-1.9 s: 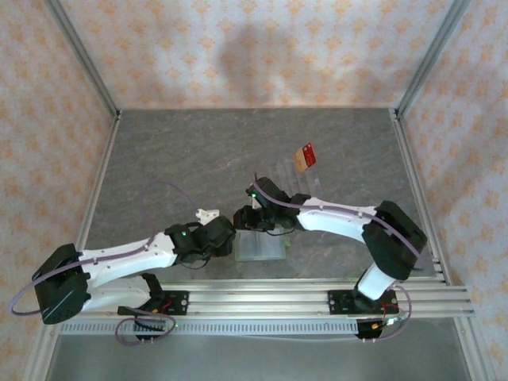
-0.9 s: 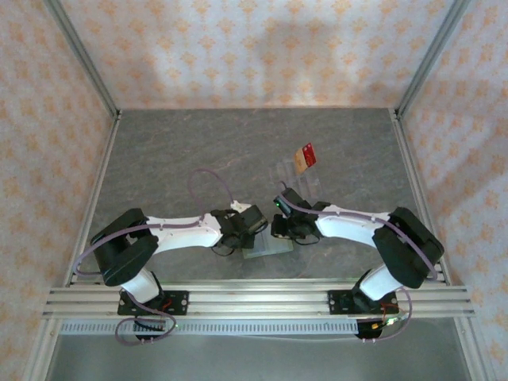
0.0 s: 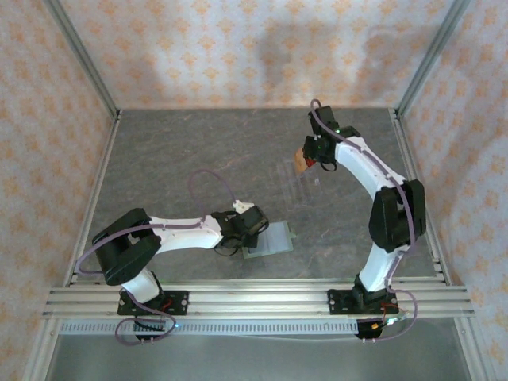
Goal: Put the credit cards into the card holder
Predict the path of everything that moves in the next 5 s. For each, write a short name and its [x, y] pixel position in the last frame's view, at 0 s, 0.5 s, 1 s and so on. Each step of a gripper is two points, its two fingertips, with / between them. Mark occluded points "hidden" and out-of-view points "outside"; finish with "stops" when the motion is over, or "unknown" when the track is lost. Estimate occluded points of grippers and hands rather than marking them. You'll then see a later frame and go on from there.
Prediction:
red credit card: [309, 156] [308, 156] [308, 156] [308, 154] [310, 151] [298, 173] [284, 198] [275, 213] [268, 225] stops
robot's right gripper: [310, 153]/[319, 155] [307, 153]/[315, 155] [309, 154]/[312, 155] [310, 147]/[310, 147] [312, 147]/[312, 147] [300, 165]/[300, 165] [281, 208]/[281, 208] [275, 217]/[275, 217] [271, 222]/[271, 222] [273, 223]/[273, 223] [273, 226]/[273, 226]

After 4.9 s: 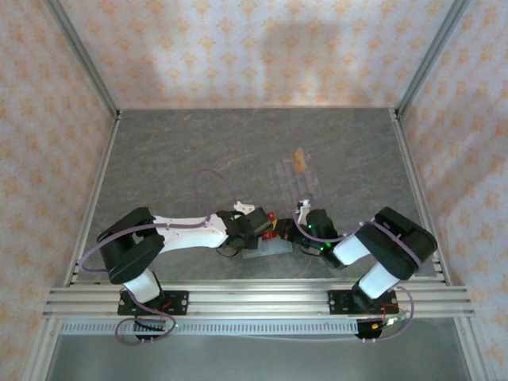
red credit card: [269, 226] [269, 229] [268, 232] [266, 235] [265, 237] [264, 238] [262, 239] [254, 236] stops
robot's left gripper: [241, 237]/[249, 238] [241, 237]/[249, 238] [242, 238]/[250, 238] [242, 238]/[250, 239] [242, 238]/[250, 239] [242, 238]/[250, 239] [239, 238]/[249, 239] [236, 237]/[243, 237] [236, 237]/[236, 237] stops
robot's right gripper: [273, 224]/[273, 224] [272, 229]/[272, 229] [272, 230]/[272, 230] [271, 232]/[271, 232] [269, 235]/[269, 235] [268, 237]/[268, 237] [266, 238]/[266, 238] [258, 235]/[258, 235] [258, 236]/[258, 236] [260, 238]/[260, 238] [261, 239]/[261, 239]

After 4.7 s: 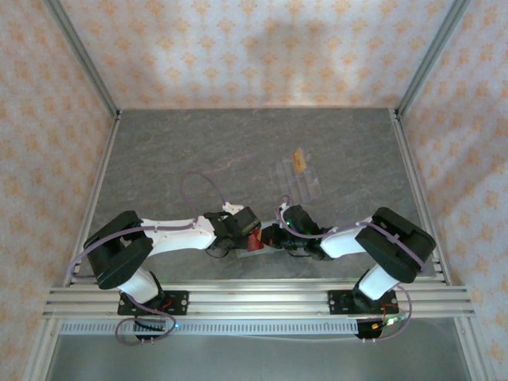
robot's right gripper: [261, 239]/[261, 239] [261, 239]/[261, 239] [258, 239]/[258, 239] [253, 239]/[259, 240] [261, 243]/[269, 244] [271, 239]/[277, 239] [266, 236]/[266, 236] [265, 238]/[265, 238] [261, 238]/[261, 238] [263, 232]/[267, 232] [270, 229]/[277, 229]

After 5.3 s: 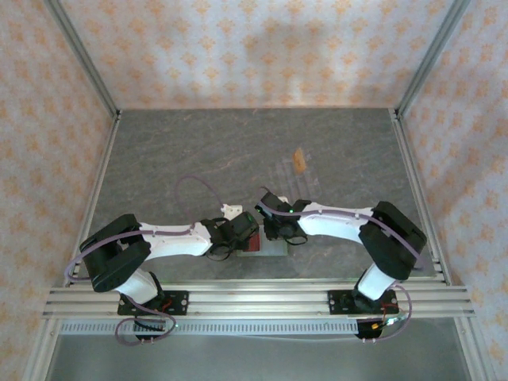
robot's left gripper: [239, 237]/[239, 237] [239, 237]/[239, 237] [239, 237]/[239, 237] [239, 237]/[239, 237] [239, 237]/[239, 237] [239, 236]/[239, 236] [239, 237]/[239, 237] [220, 244]/[225, 244] [211, 242]/[227, 241] [213, 241]/[230, 241] [225, 236]/[239, 237]
robot's right gripper: [272, 231]/[279, 231] [274, 230]/[274, 230] [272, 231]/[272, 231] [272, 228]/[278, 227] [274, 230]/[278, 229] [268, 227]/[268, 227] [248, 230]/[252, 230] [235, 228]/[243, 229] [245, 227]/[247, 227] [241, 233]/[245, 233] [264, 199]/[273, 200]

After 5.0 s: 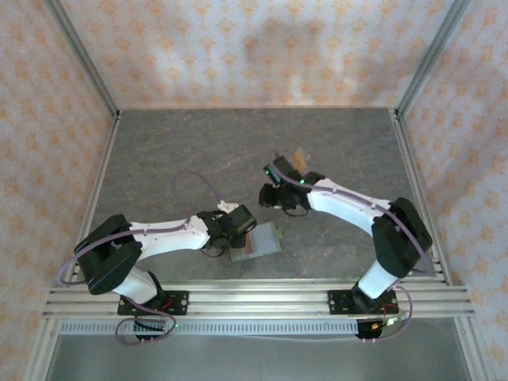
orange credit card: [299, 161] [299, 161] [299, 161] [299, 161] [298, 161] [298, 159] [298, 157] [293, 164] [278, 187] [264, 209] [255, 223]
robot's right gripper: [264, 200]/[272, 202] [292, 148]/[302, 149] [297, 153]/[305, 153] [297, 156]/[304, 156] [298, 157]/[300, 157] [298, 157]/[298, 157] [298, 153]/[298, 153] [293, 155]/[293, 155] [271, 210]/[271, 210] [260, 217]/[260, 217] [259, 219]/[259, 219]

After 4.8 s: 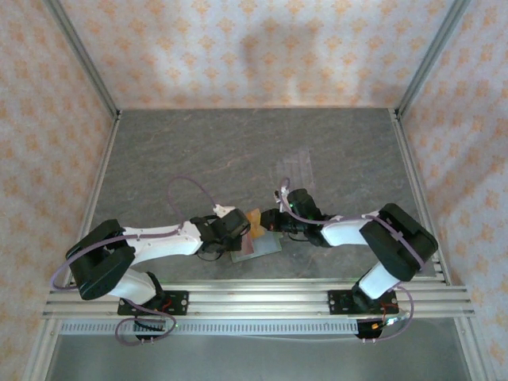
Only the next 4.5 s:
robot's left gripper: [229, 239]/[235, 240] [229, 239]/[235, 239] [229, 240]/[235, 240] [229, 240]/[235, 239] [229, 240]/[235, 239] [229, 240]/[235, 239] [230, 240]/[233, 240] [230, 240]/[233, 240] [227, 243]/[229, 243] [217, 234]/[231, 234]

